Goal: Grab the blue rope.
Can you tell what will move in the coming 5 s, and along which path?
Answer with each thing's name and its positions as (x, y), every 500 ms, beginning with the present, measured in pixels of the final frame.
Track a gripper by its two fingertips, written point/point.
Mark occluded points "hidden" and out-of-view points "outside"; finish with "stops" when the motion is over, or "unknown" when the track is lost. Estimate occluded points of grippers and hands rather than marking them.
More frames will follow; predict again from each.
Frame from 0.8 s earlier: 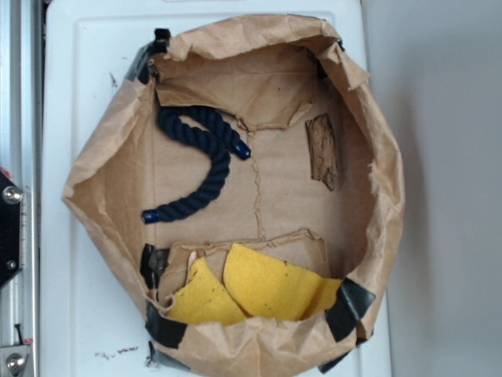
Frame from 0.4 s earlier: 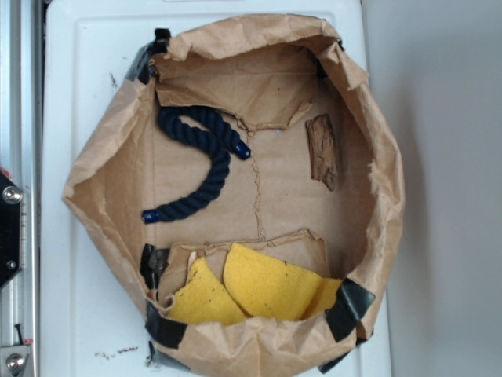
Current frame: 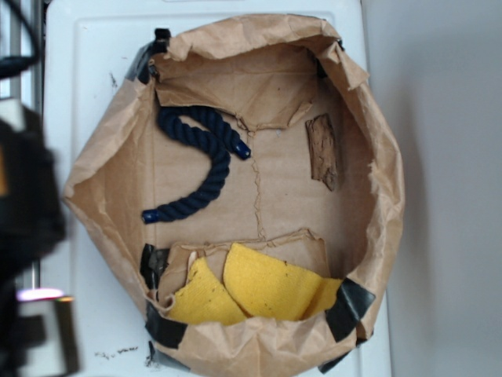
black robot gripper: (38, 287)/(43, 212) (93, 246)/(110, 185) (147, 206)/(176, 158) (202, 165)/(242, 131) (205, 161)/(246, 128) (195, 165)/(234, 129) (192, 159)/(228, 126) (193, 160)/(226, 127) (194, 160)/(223, 130) (197, 154)/(214, 137) (199, 153)/(213, 139)

